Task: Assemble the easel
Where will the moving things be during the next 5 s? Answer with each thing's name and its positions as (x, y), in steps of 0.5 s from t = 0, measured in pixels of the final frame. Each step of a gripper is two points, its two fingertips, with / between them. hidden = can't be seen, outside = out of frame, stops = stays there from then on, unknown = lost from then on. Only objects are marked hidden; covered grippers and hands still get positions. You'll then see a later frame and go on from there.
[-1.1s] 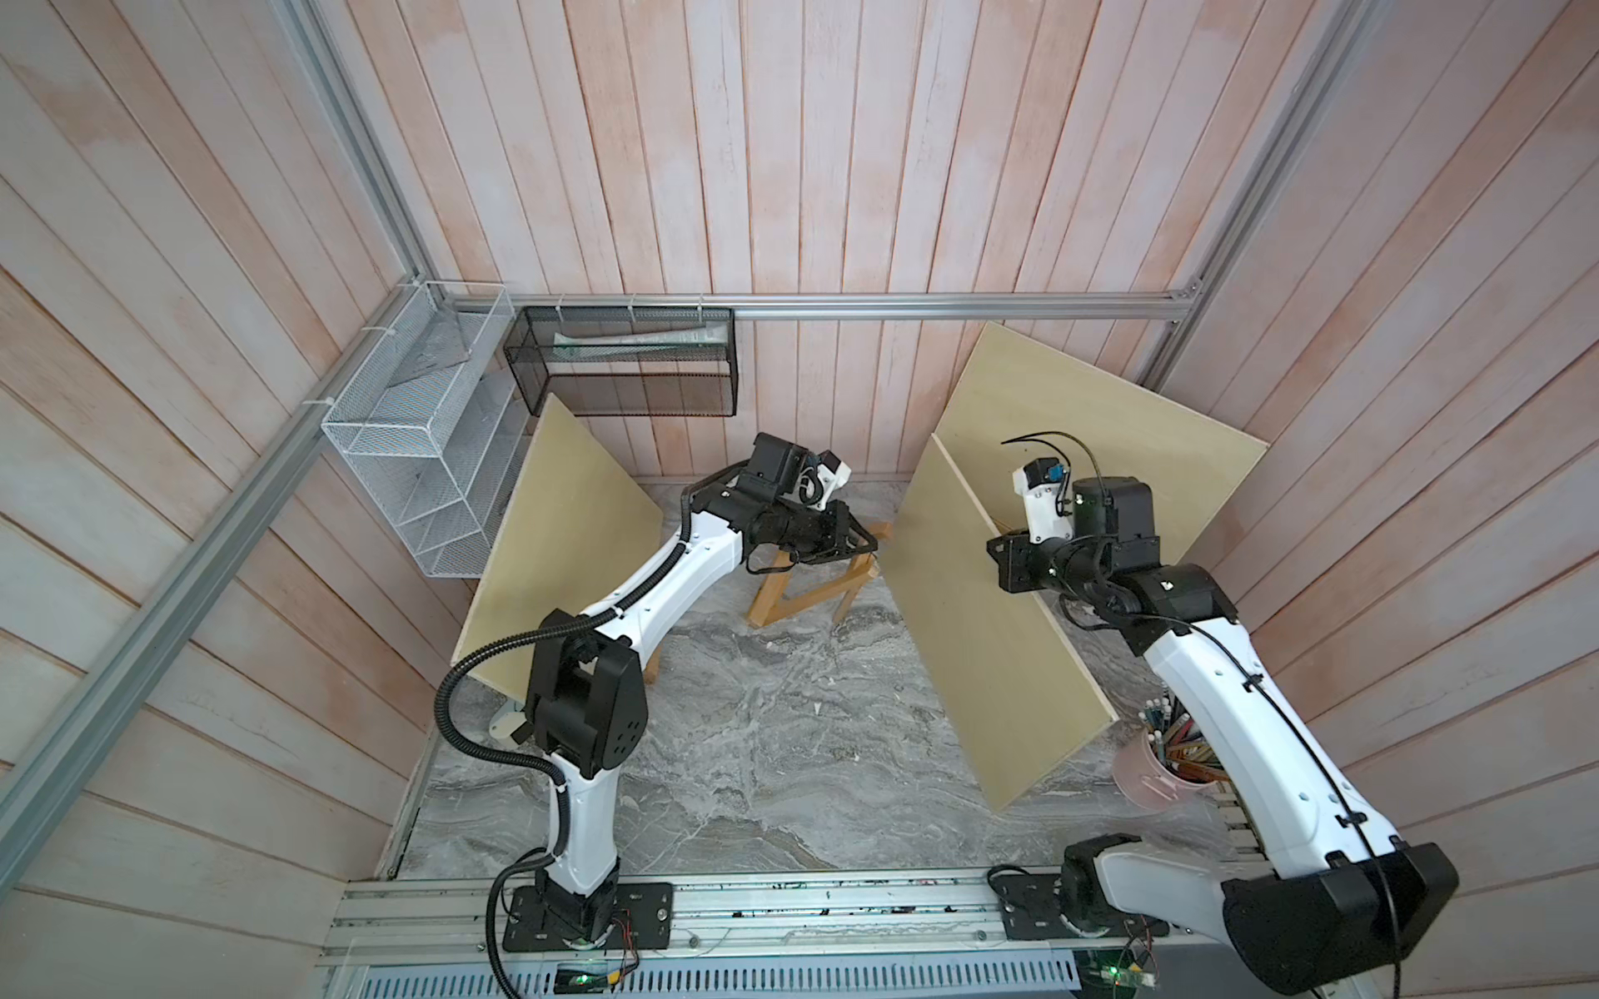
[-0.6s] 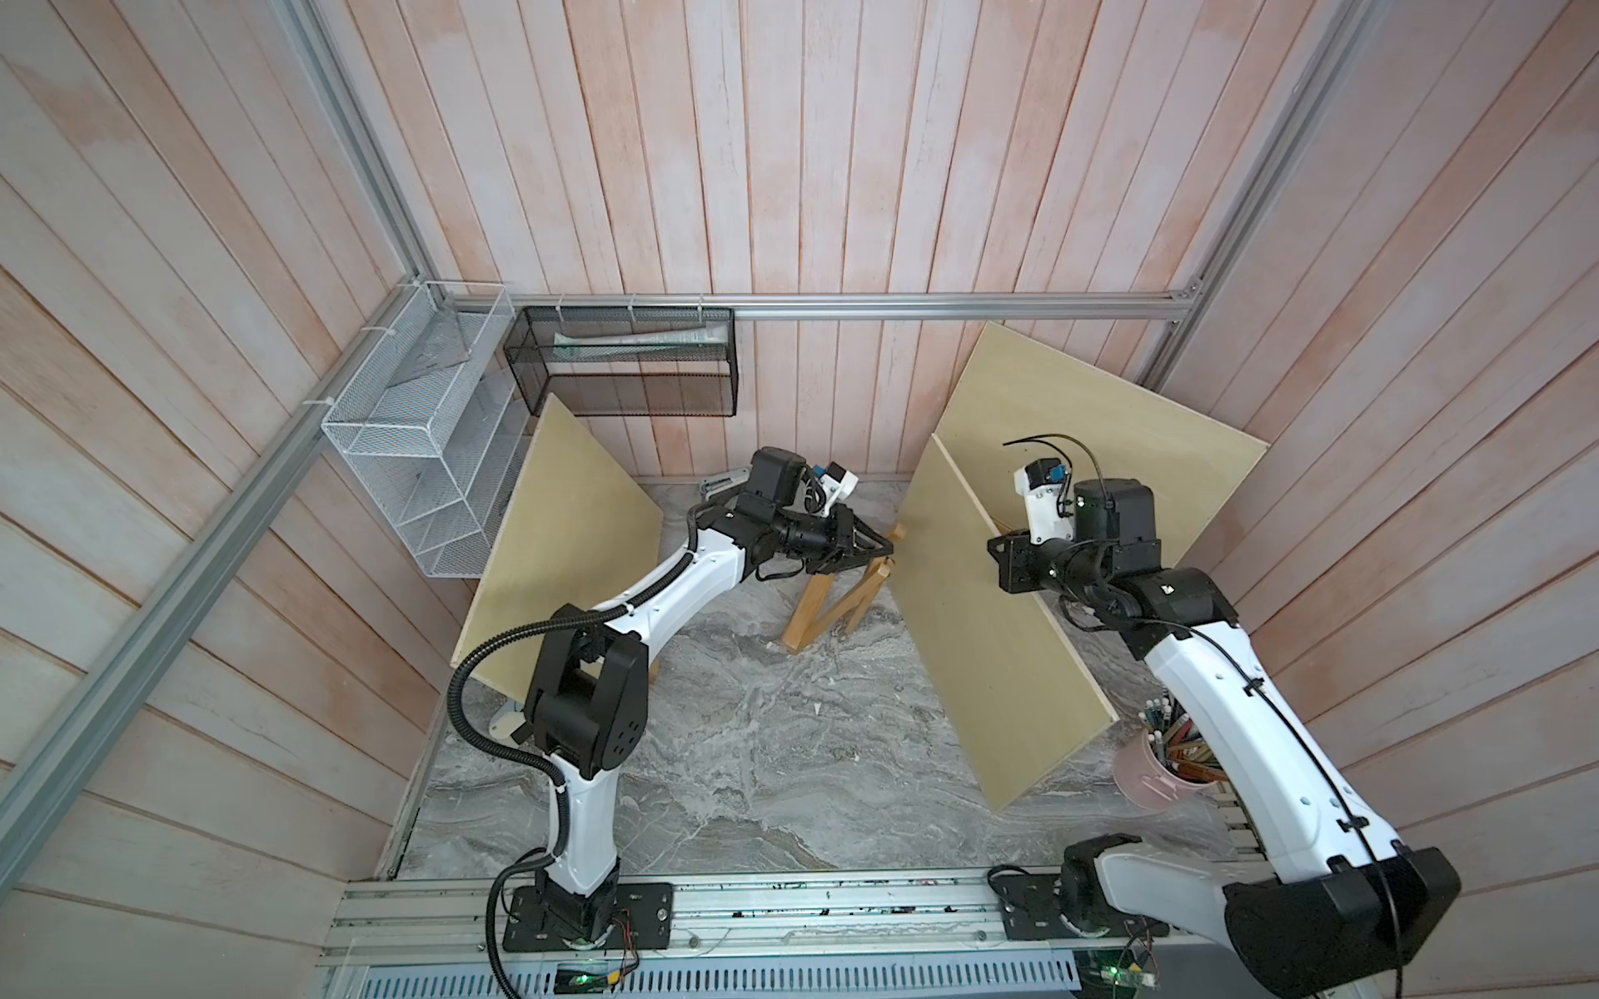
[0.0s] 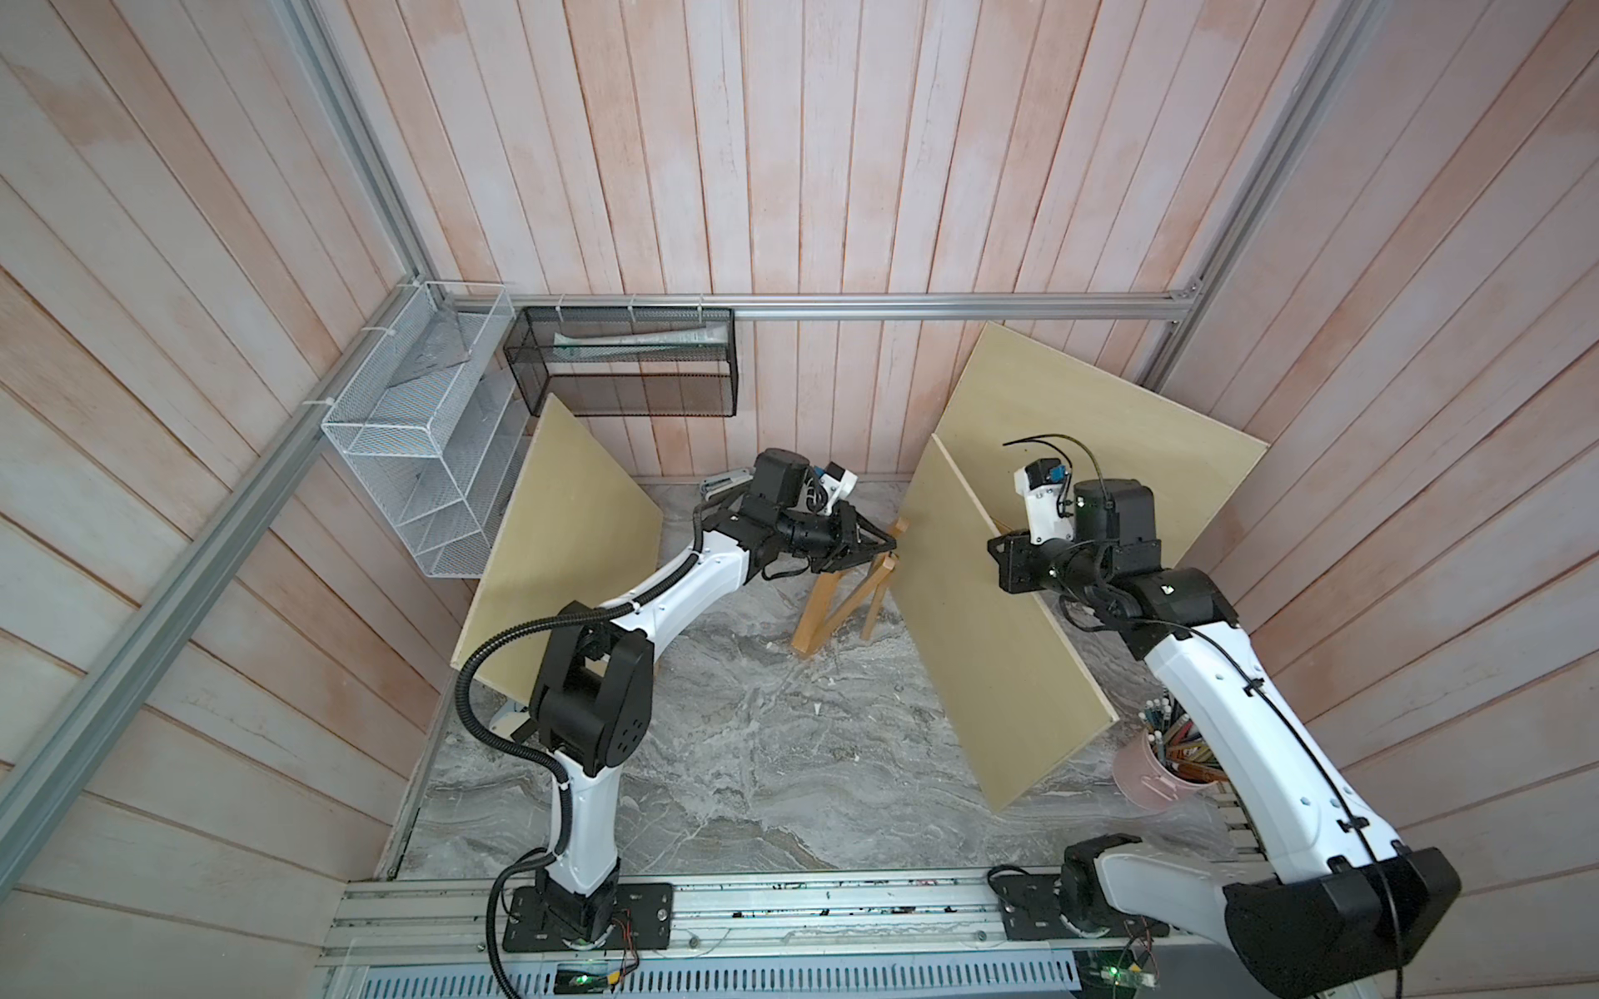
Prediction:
light plywood board: (977, 624) (977, 624) (977, 624) (977, 624) (977, 623) (984, 615) (1002, 589) (1011, 549) (1020, 522) (968, 505) (909, 504)
small wooden easel: (847, 589) (806, 580) (789, 588) (840, 591) (841, 588) (837, 583) stops
robot's left gripper: (888, 549)/(894, 545) (837, 564)/(844, 561) (855, 552)/(863, 549) (884, 558)/(891, 555) (870, 551)/(877, 547) (863, 537)/(869, 531) (860, 529)/(865, 523) (852, 551)/(877, 522) (851, 511)/(887, 483) (738, 469)/(789, 443) (677, 483)/(736, 455)
robot's right gripper: (989, 546)/(994, 546) (989, 546)/(995, 545) (989, 546)/(994, 546) (989, 546)/(994, 546) (991, 544)/(996, 544) (1001, 538)/(1006, 537) (1026, 507)/(1032, 506) (1068, 465)/(1075, 464) (1091, 459)/(1098, 458) (1042, 450)/(1046, 449) (987, 438)/(991, 439)

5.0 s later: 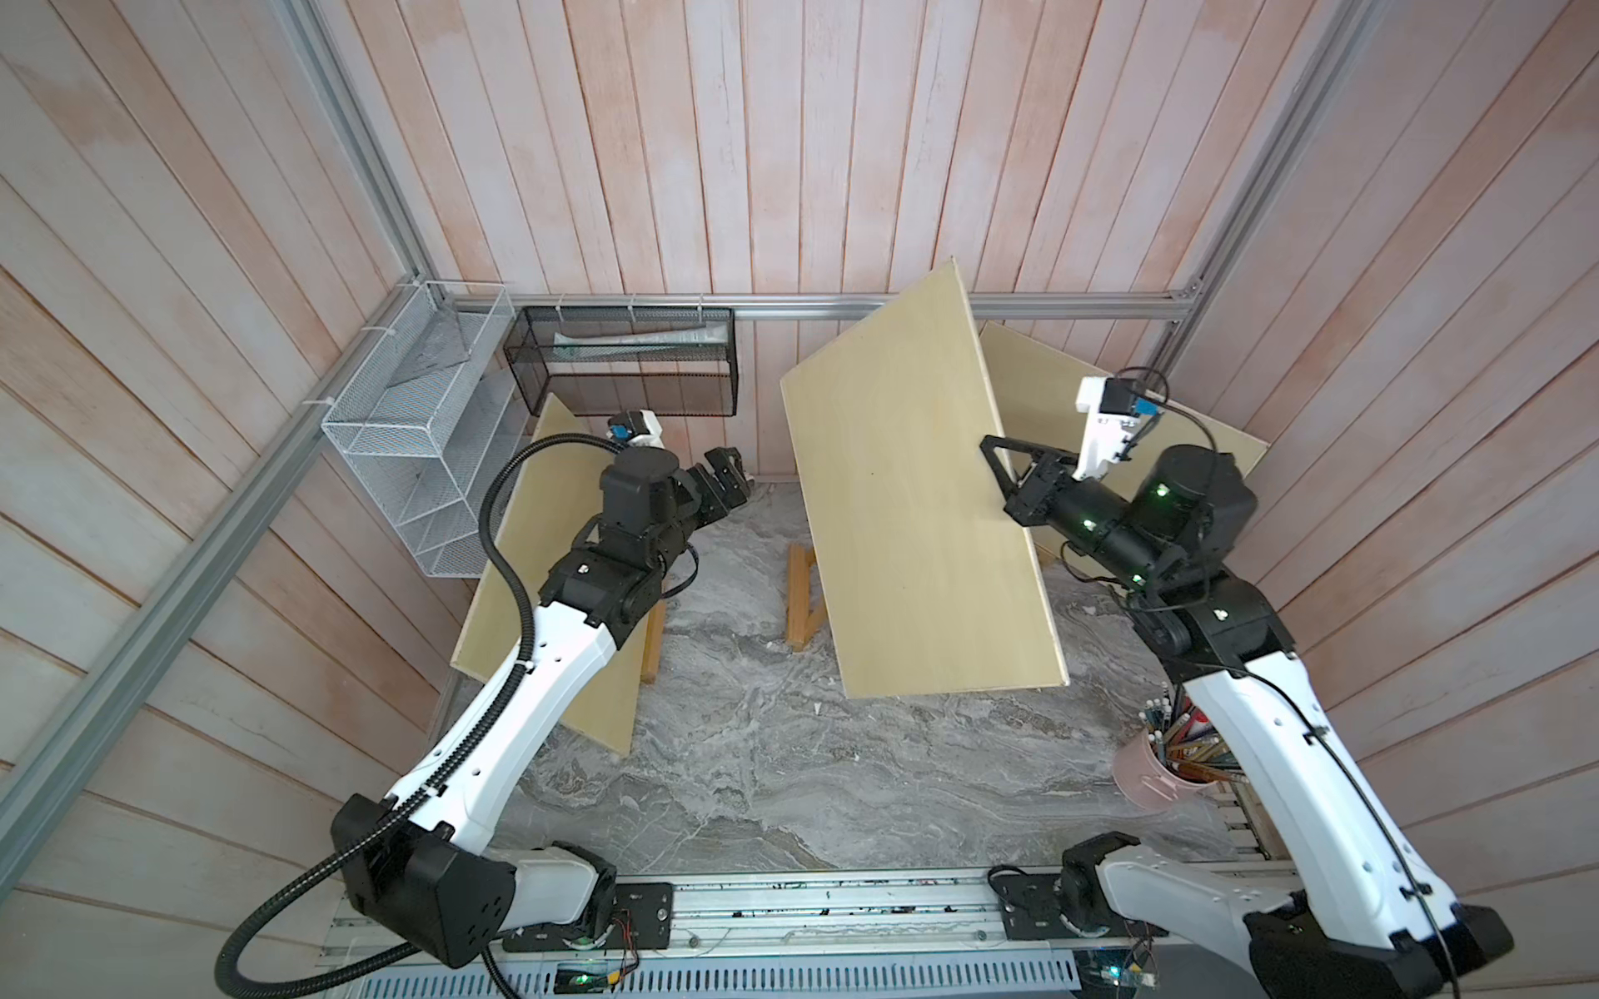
light plywood board: (909, 504) (872, 557) (862, 537) stops
light plywood board: (570, 579) (570, 579) (570, 579) (570, 579) (570, 579) (568, 579) (565, 578) (562, 577) (558, 577) (536, 572) (526, 569)
small wooden easel: (617, 622) (617, 622) (617, 622) (617, 622) (617, 622) (616, 621) (612, 620) (609, 619) (606, 619) (591, 612) (582, 608)
robot's left gripper: (677, 483)/(736, 455) (642, 502)/(703, 472) (639, 506)/(700, 476) (634, 513)/(696, 482) (627, 551)/(687, 522) (631, 598)/(692, 586) (609, 577)/(671, 566) (605, 572)/(665, 559) (601, 567)/(663, 558) (595, 566)/(655, 558) (586, 568)/(646, 558)
robot's right gripper: (987, 438)/(990, 439) (920, 475)/(924, 477) (903, 456)/(908, 457) (893, 448)/(909, 454) (961, 399)/(1005, 402) (1022, 601)/(1076, 615) (1028, 601)/(1092, 613) stops

